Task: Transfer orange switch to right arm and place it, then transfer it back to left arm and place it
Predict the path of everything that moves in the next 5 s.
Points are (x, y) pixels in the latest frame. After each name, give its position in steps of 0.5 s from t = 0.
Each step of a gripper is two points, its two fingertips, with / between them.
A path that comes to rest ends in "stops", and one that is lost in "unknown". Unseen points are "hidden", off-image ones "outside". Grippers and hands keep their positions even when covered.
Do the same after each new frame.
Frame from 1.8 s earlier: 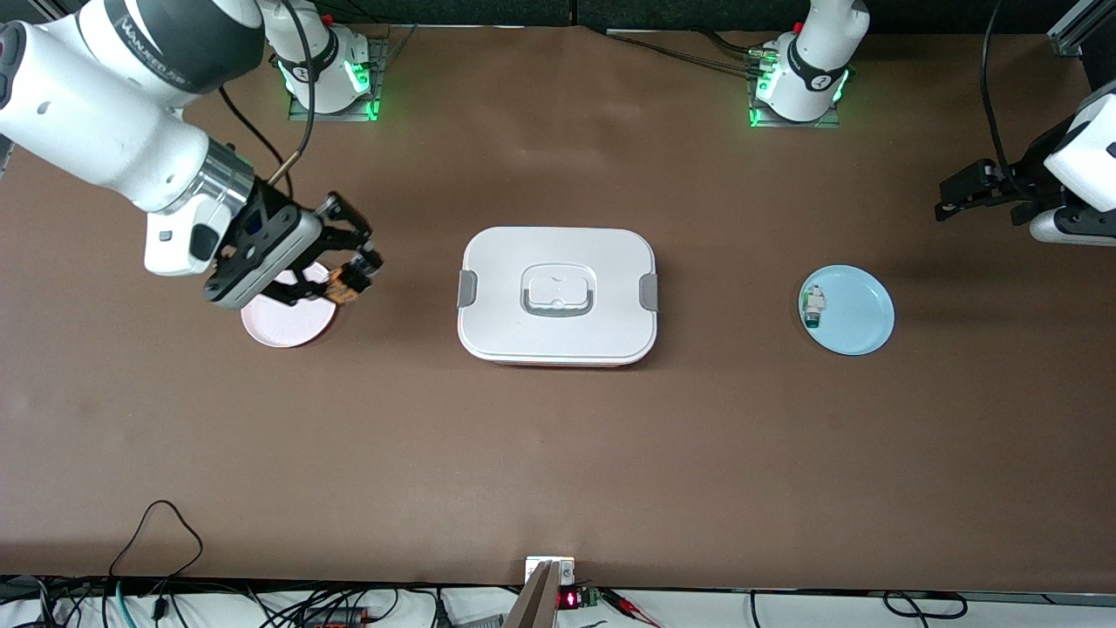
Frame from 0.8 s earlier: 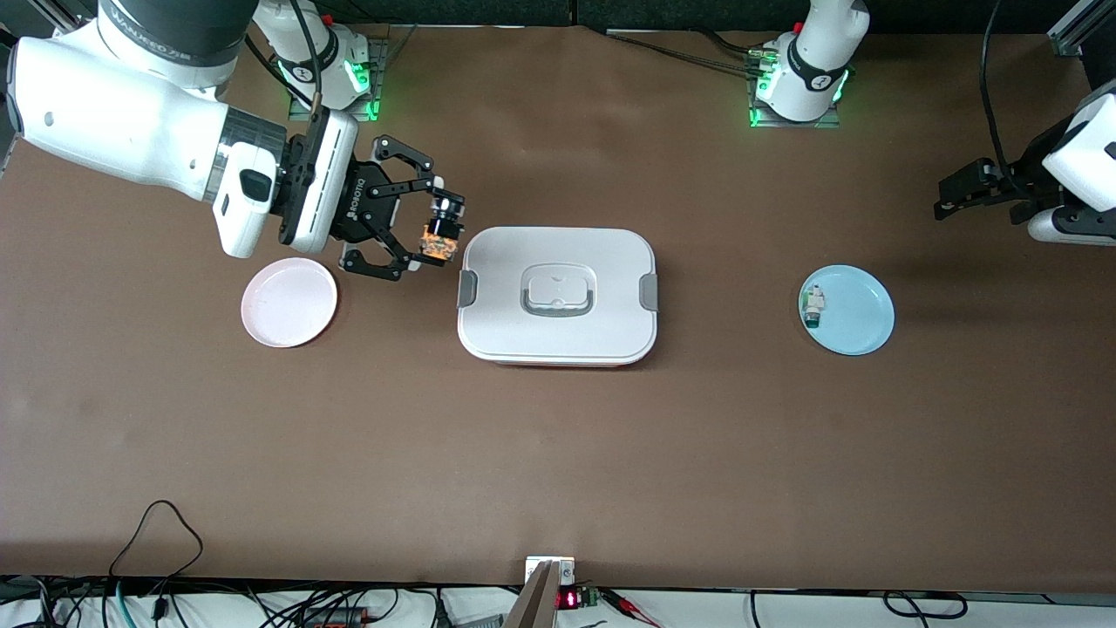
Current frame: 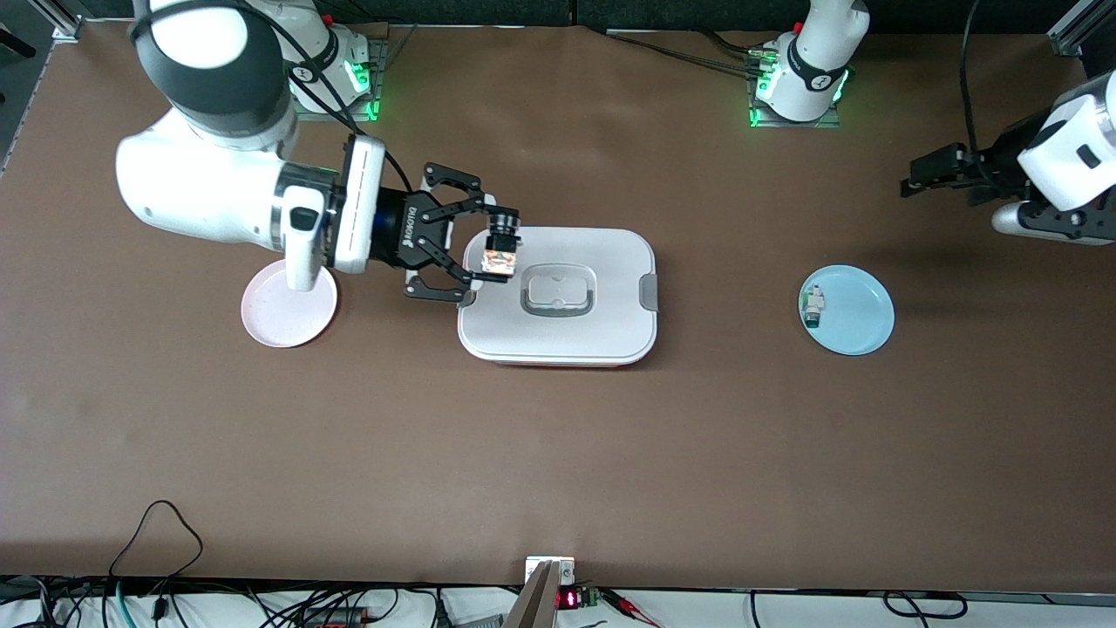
orange and black switch: (500, 248) (558, 243) (608, 240) (634, 240) (643, 247) stops
robot's left gripper: (901, 190)/(962, 199) (829, 164)/(863, 182) (814, 188)/(816, 199) (777, 232)/(773, 223) (694, 244)/(699, 227) (640, 260)/(647, 243) (633, 270)/(646, 259) (630, 271)/(642, 262) (613, 269)/(625, 264) (622, 270)/(631, 266) (627, 270)/(633, 267)
robot's right gripper: (511, 280)/(520, 222) (569, 283)/(579, 226) (621, 265)/(629, 208) (644, 269)/(653, 211) (653, 276)/(662, 219) (648, 283)/(658, 226) stops

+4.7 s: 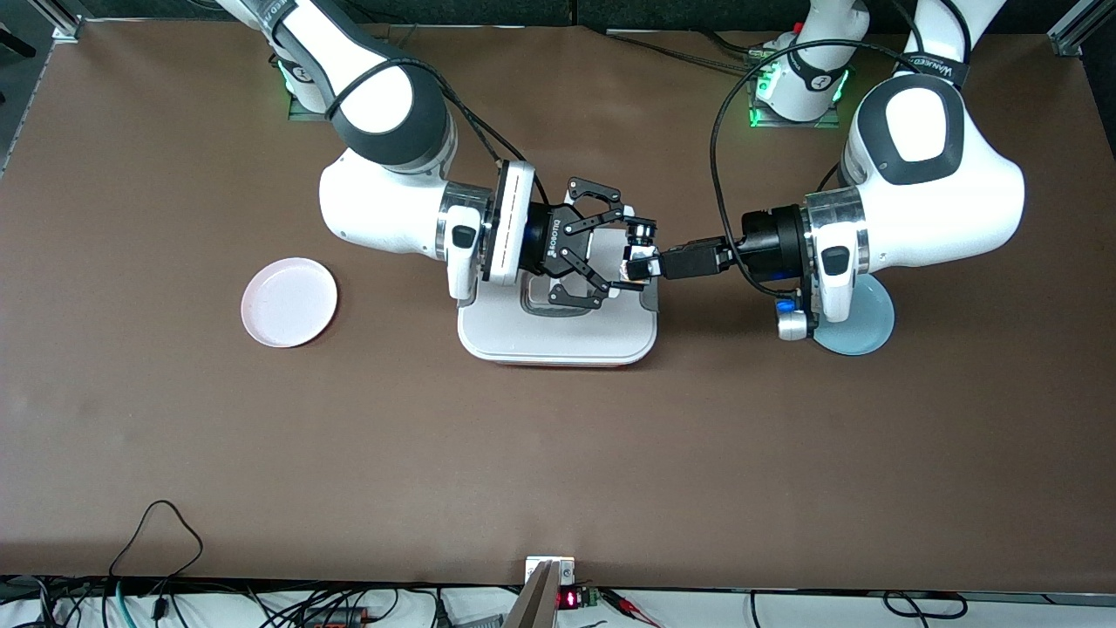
orange and black switch: (638, 255) (638, 255) (638, 255) (635, 255) (636, 256) (649, 256) (699, 243) (749, 230) (799, 223) (852, 241) (859, 260)
robot's left gripper: (626, 270)/(634, 266) (627, 270)/(633, 267) (627, 270)/(634, 267) (627, 269)/(633, 266) (626, 267)/(632, 265) (645, 272)/(651, 269) (700, 235)/(707, 241) (752, 208)/(757, 224) (800, 209)/(802, 230) (864, 230)/(864, 251) (872, 258)/(872, 278)
robot's right gripper: (646, 287)/(657, 230) (647, 287)/(657, 230) (647, 287)/(658, 230) (642, 292)/(656, 219) (642, 293)/(656, 218) (620, 310)/(636, 238) (558, 330)/(580, 260) (487, 327)/(515, 263) (450, 318)/(484, 262) (381, 298)/(425, 269) (322, 253)/(378, 244)

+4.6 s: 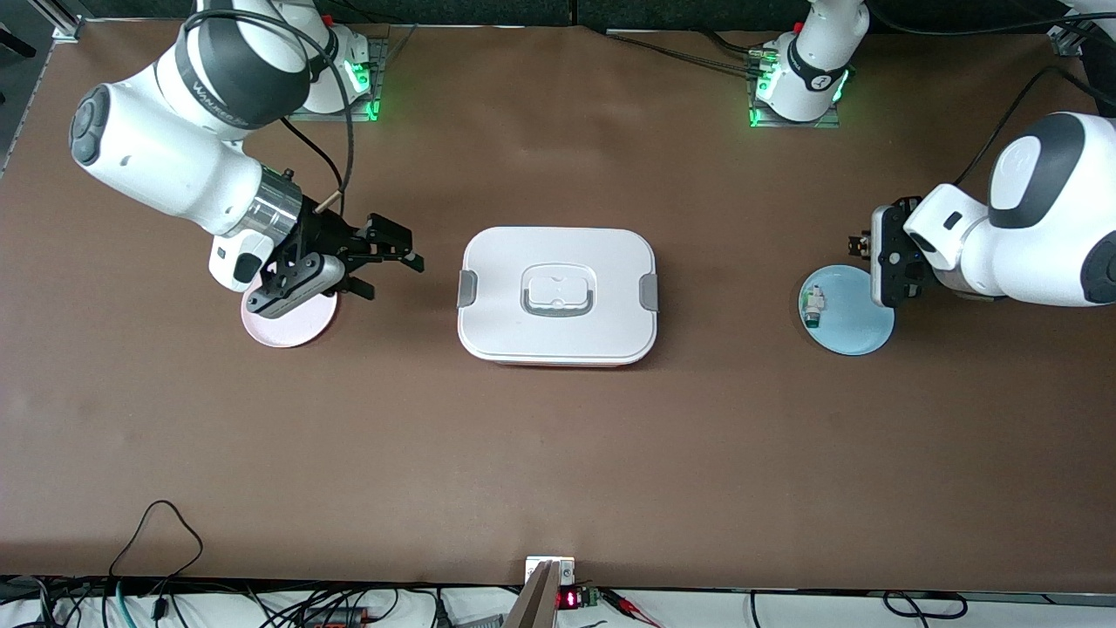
orange and black switch: (861, 244) (858, 264) (855, 283) (855, 295) stops
robot's left gripper: (867, 236)/(867, 257) (874, 262)/(874, 281) (862, 277)/(864, 294) (857, 292)/(859, 309) (855, 292)/(857, 308) (855, 292)/(857, 308) (859, 278)/(865, 320) (885, 282)/(902, 328) (909, 271)/(944, 314) (931, 246)/(992, 273) (938, 206)/(1009, 216)
robot's right gripper: (371, 294)/(418, 269) (306, 243)/(364, 235) (125, 228)/(191, 241) (47, 220)/(113, 238) (57, 215)/(125, 225) (72, 202)/(138, 211) (64, 203)/(133, 211) (55, 212)/(125, 219) (55, 204)/(125, 211) (57, 198)/(128, 203) (51, 195)/(123, 200)

